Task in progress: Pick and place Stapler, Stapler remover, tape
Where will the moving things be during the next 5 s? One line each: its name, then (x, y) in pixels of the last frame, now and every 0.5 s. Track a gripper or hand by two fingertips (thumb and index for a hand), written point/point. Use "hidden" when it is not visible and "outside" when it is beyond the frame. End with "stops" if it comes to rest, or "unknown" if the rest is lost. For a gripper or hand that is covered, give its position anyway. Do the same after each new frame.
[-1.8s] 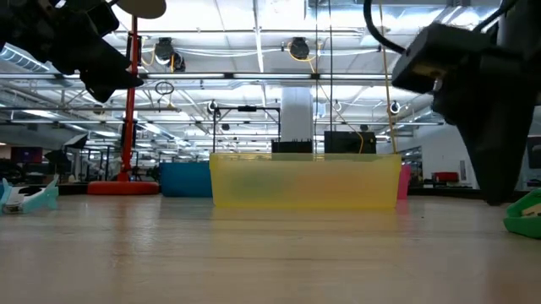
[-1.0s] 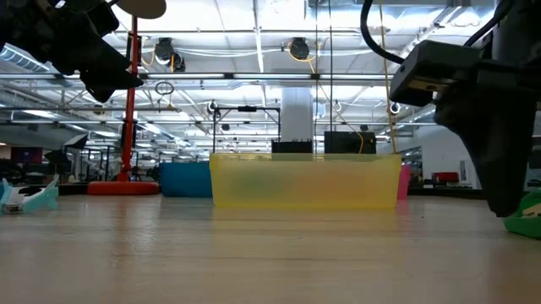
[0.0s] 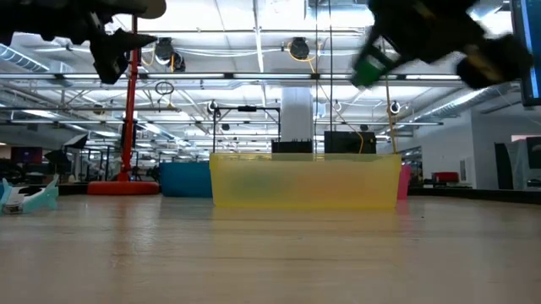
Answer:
green staple remover: (370, 67) (294, 31) (238, 5) hidden hidden hidden hidden hidden hidden hidden hidden
robot's left gripper: (157, 37)/(148, 9) (174, 25)/outside (196, 10)/outside (219, 2)/outside outside outside outside outside outside outside outside
robot's right gripper: (356, 74)/(365, 83) (237, 1)/(240, 12) (229, 1)/(231, 13) outside outside outside outside outside outside outside outside

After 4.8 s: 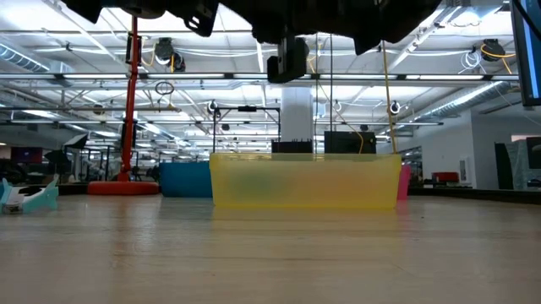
green staple remover: hidden hidden (188, 70) (204, 125) hidden hidden hidden hidden hidden hidden hidden
robot's left gripper: outside (196, 21)/(189, 15) (193, 73)/(192, 71) (210, 124)/(212, 124) (204, 155)/(206, 155) (195, 160)/(198, 161) (196, 181)/(200, 182) (192, 182)/(198, 184) (190, 157)/(202, 159) (214, 93)/(220, 84) (166, 84)/(162, 64)
robot's right gripper: outside outside/(207, 5) outside/(215, 22) (257, 50)/(263, 72) (316, 67)/(317, 72) (321, 73)/(322, 76) (321, 73)/(321, 76) (316, 68)/(317, 71) (318, 69)/(318, 72) (324, 70)/(325, 75) (377, 104)/(379, 106)

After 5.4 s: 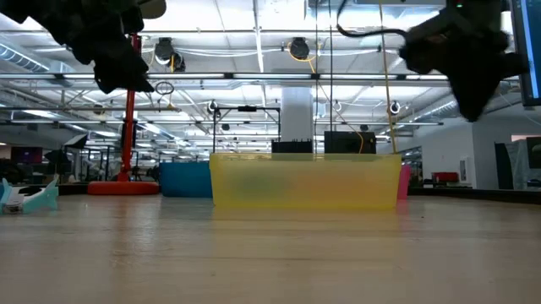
robot's left gripper: (154, 90)/(149, 72) (159, 88)/(156, 71) (160, 87)/(157, 69) (160, 87)/(157, 69) (160, 87)/(158, 69) (161, 87)/(158, 69) (161, 87)/(158, 69) (161, 87)/(158, 70) (161, 87)/(158, 70) (161, 87)/(159, 70) (174, 66)/(173, 44)
robot's right gripper: (468, 119)/(472, 121) outside outside outside outside outside outside outside outside outside (393, 113)/(396, 116)

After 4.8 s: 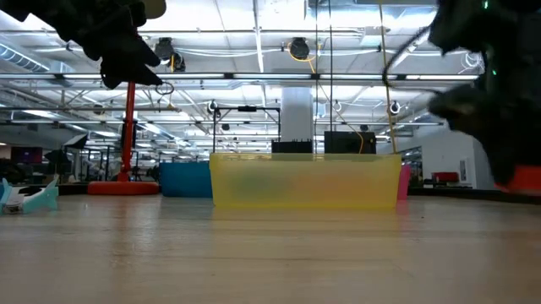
red tape roll: (523, 179) (368, 75) (355, 108) (353, 144) hidden hidden hidden hidden hidden hidden hidden
table lamp with white shade: hidden hidden hidden hidden hidden hidden hidden (487, 98) (464, 99) (425, 102) (401, 98)
hand on the left: outside outside outside outside outside outside outside (489, 111)/(484, 116) (466, 112)/(461, 117) (428, 114)/(423, 118) (405, 112)/(400, 115)
robot's left gripper: (163, 83)/(162, 65) (182, 50)/(180, 27) (184, 50)/(183, 27) (184, 50)/(184, 27) (183, 50)/(184, 27) (183, 50)/(183, 28) (183, 50)/(183, 28) (179, 56)/(178, 33) (66, 142)/(65, 129) (38, 161)/(51, 155) outside/(7, 180)
robot's right gripper: (506, 187)/(511, 188) (351, 52)/(352, 56) (341, 107)/(343, 109) (340, 146)/(342, 147) (343, 173)/(346, 173) (362, 180)/(365, 180) (359, 180)/(366, 179) (344, 135)/(352, 138) (340, 59)/(346, 66) (348, 42)/(352, 49) (350, 37)/(354, 46)

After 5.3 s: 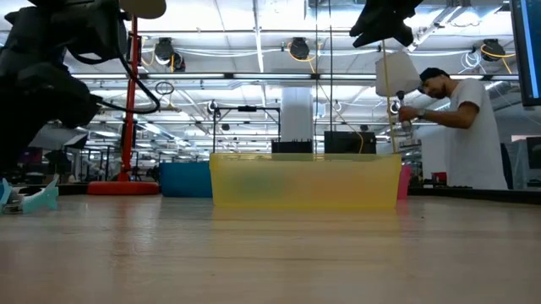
blue tape roll: hidden hidden hidden (95, 59) (162, 16) (224, 1) (250, 1) (252, 1) stops
table lamp with white shade: (400, 91) (409, 65) (409, 65) (411, 71) (414, 93) (400, 113) (365, 126) (308, 123) (262, 124) (221, 130) (199, 133)
hand on the left: (404, 106)/(399, 110) (409, 80)/(404, 84) (410, 79)/(405, 83) (411, 84)/(406, 88) (416, 105)/(411, 109) (406, 128)/(401, 133) (369, 143)/(364, 147) (310, 138)/(305, 142) (259, 141)/(254, 144) (219, 147)/(215, 151) (196, 145)/(191, 150)
hand on the right: outside (420, 84)/(418, 79) (419, 83)/(416, 78) (419, 85)/(417, 81) outside outside outside outside outside outside (261, 149)/(258, 152)
robot's right gripper: (350, 38)/(354, 46) (350, 38)/(354, 46) (350, 38)/(354, 46) (350, 38)/(354, 46) (316, 8)/(316, 19) (292, 12)/(291, 22) outside/(277, 6) outside/(269, 18) outside/(260, 17) outside/(255, 22) (255, 4)/(255, 8)

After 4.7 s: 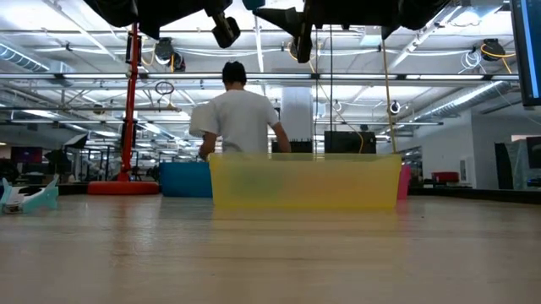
blue tape roll: (254, 2) (257, 12) (285, 65) (337, 137) hidden hidden hidden hidden hidden hidden hidden
table lamp with white shade: (205, 132) (198, 133) (200, 134) (215, 140) (221, 148) (224, 154) stops
hand on the left: (204, 149)/(200, 153) (193, 144)/(189, 148) (195, 144)/(191, 147) outside outside outside outside outside outside outside outside
robot's left gripper: outside outside (238, 29)/outside (247, 61)/(246, 30) (249, 66)/(249, 36) (250, 67)/(250, 38) (250, 67)/(250, 38) (254, 54)/(248, 23) (251, 48)/(243, 14) (250, 59)/(243, 27) (251, 61)/(246, 31)
robot's right gripper: outside/(255, 15) (255, 9)/(255, 13) (290, 78)/(291, 80) (348, 142)/(350, 142) (365, 168)/(366, 168) (367, 178)/(370, 176) (360, 147)/(366, 145) (407, 88)/(413, 97) outside outside outside

